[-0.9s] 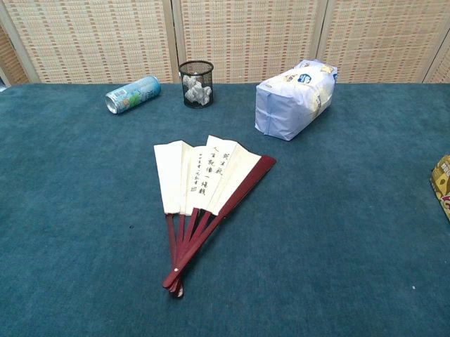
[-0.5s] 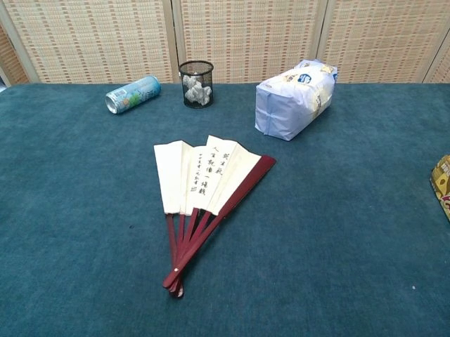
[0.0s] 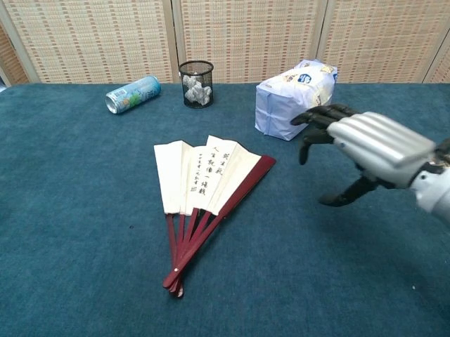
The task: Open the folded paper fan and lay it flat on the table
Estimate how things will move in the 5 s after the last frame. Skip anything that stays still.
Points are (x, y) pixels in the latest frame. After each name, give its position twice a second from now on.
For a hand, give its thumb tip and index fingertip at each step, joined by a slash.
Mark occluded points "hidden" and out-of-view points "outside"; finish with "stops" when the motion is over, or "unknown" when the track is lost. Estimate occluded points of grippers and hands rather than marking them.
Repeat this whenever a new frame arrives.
paper folding fan with red ribs: (205, 195) (205, 195) (202, 194) (192, 176) (161, 131) (115, 91) (90, 90) (82, 100) (86, 88) (101, 65) (124, 86)
right robot hand: (321, 201)/(302, 164) (236, 211)/(224, 185) (226, 203)/(219, 192) (211, 165)/(204, 162) (187, 101)/(181, 93) (144, 48)/(139, 35) (118, 49)/(114, 34) (110, 53)/(105, 38) (128, 35)/(124, 22) (176, 25)/(168, 18) (229, 67)/(221, 61)
left robot hand: outside outside outside outside outside (40, 185)/(55, 138) (80, 158)/(71, 134) (92, 136)/(79, 127) (88, 131)/(73, 122) (61, 124)/(54, 107) (28, 120)/(27, 105)

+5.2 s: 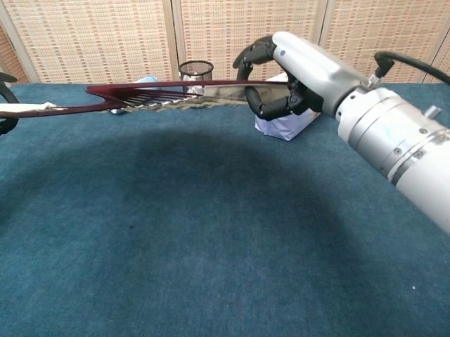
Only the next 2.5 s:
paper folding fan with red ribs: (134, 99) (142, 144) (163, 184) (172, 199) stops
right robot hand: (249, 88)/(241, 82) (260, 145)/(251, 137) (283, 199)/(258, 165) (317, 242)/(270, 160) outside outside
left robot hand: (15, 119)/(17, 105) (6, 140)/(6, 126) outside outside outside outside

